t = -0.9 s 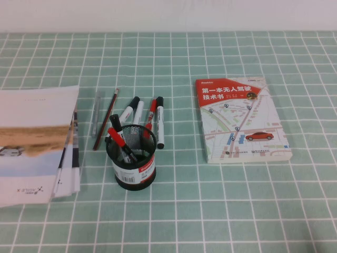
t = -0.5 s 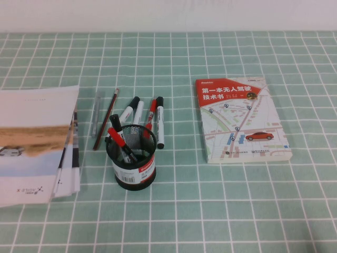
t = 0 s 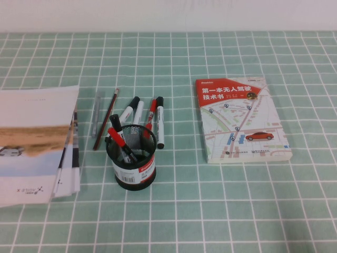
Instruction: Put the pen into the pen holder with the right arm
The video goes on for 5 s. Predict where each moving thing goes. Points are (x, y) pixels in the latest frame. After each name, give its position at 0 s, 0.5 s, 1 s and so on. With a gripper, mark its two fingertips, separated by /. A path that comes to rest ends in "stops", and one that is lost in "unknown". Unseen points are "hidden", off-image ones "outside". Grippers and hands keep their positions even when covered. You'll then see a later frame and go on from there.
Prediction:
white marker with black cap: (160, 122) (160, 122) (160, 122) (160, 122) (160, 122) (161, 122) (164, 122) (170, 119) (176, 106) (164, 97) (121, 106)
robot's right gripper: outside outside outside (291, 145)/(291, 145) (189, 127)/(190, 127) (160, 109)/(172, 108) (160, 120)/(170, 119) (166, 119)/(172, 118) (175, 112)/(181, 110) (165, 86)/(172, 84) (113, 110)/(119, 105)

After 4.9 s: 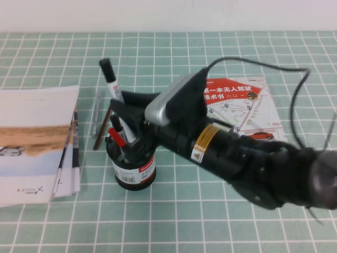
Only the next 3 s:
white marker with black cap: (120, 103) (126, 121) (129, 133) (131, 138) stops
marker with red cap: (126, 149) (126, 149) (123, 154) stops
robot's right gripper: (115, 102)/(120, 98) (121, 119)/(127, 114) (125, 123)/(137, 114) (184, 112)/(185, 112) (255, 178)/(255, 178) outside outside

